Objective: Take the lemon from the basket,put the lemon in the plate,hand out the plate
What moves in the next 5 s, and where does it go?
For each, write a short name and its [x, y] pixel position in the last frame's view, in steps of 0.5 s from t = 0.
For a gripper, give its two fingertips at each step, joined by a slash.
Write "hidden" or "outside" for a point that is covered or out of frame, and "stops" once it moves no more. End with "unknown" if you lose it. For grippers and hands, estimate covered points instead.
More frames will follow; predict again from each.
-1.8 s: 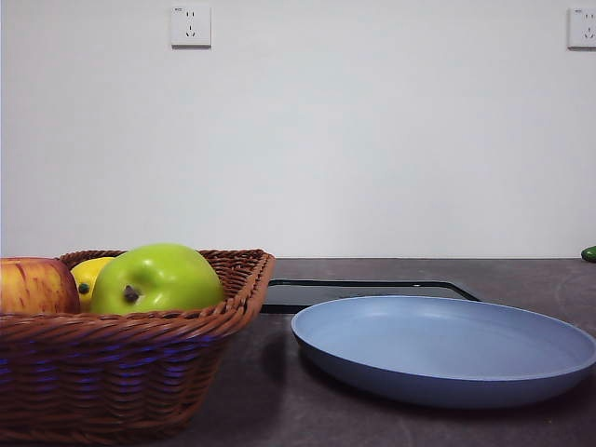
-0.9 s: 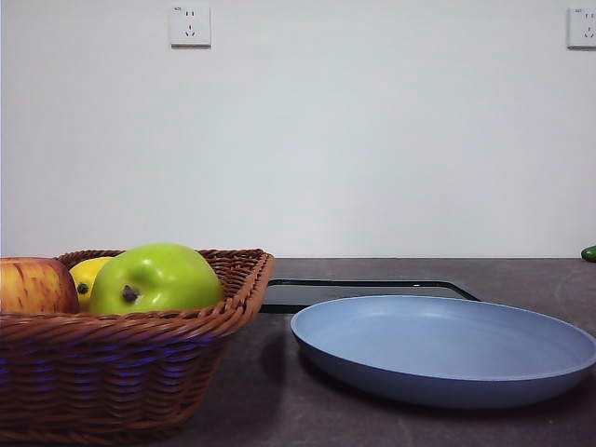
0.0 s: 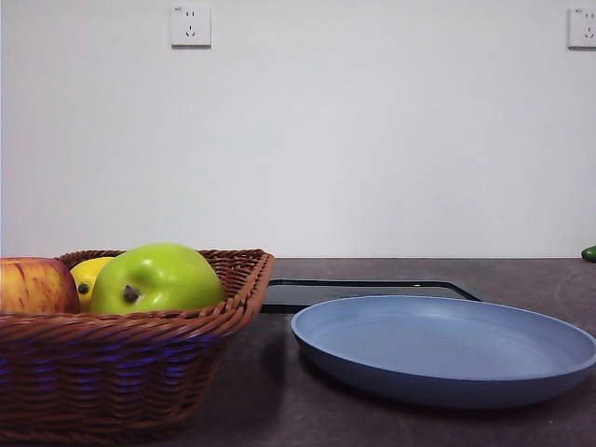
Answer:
yellow lemon: [104, 287] [104, 287] [104, 287] [104, 287] [104, 287] [104, 287] [103, 288] [191, 142] [327, 135] [342, 171] [355, 176]
blue plate: [444, 350] [444, 350] [444, 350] [443, 349] [449, 251] [455, 154] [456, 155] [451, 191] [424, 205] [419, 215] [418, 218]
left gripper: outside [67, 129]/[59, 134] [91, 116]/[45, 155] [96, 115]/[40, 161] [115, 177]/[54, 212] [141, 252]/[76, 270] [134, 280]/[89, 284] [225, 130]/[162, 148] [370, 126]/[292, 134] [408, 181]/[307, 180] [410, 103]/[332, 132]
right gripper: outside [576, 236]/[594, 250] [534, 300]/[581, 314] [542, 335]/[571, 339] [557, 244]/[576, 251] [568, 149]/[582, 161] [569, 150]/[583, 163] [561, 186]/[575, 197] [536, 204]/[553, 213] [529, 212]/[547, 220] [531, 214]/[547, 222]

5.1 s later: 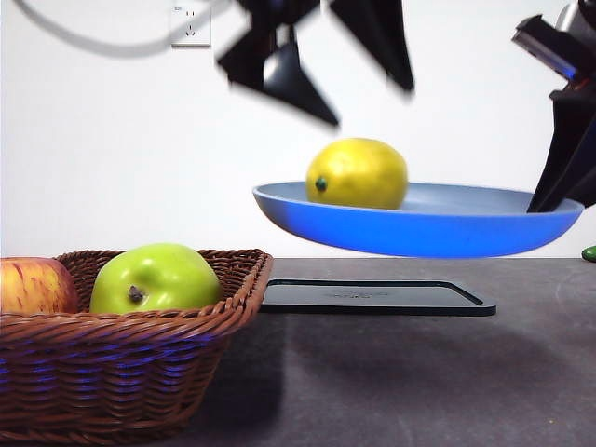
yellow lemon: [357, 176] [378, 207] [388, 243] [382, 269] stops
blue plate: [418, 218] [400, 233] [388, 257] [383, 284] stops
left gripper: [410, 90]/[336, 124] outside outside outside outside [100, 45]/[94, 49] [39, 27]/[36, 34] [26, 28]/[23, 36] outside outside outside
right gripper: [531, 214]/[548, 222] [493, 231]/[505, 238] [465, 256]/[474, 263] [454, 264]/[476, 278] [473, 157]/[491, 165] [482, 42]/[489, 48] [506, 80]/[510, 89] [511, 91]/[515, 100] stops

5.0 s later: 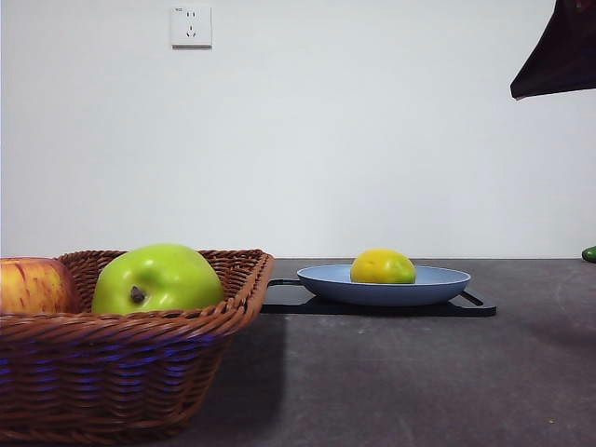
right gripper: [512, 89]/[516, 99] [512, 89]/[516, 99] [528, 87]/[532, 96] [589, 78]/[592, 88] outside outside outside outside outside outside outside

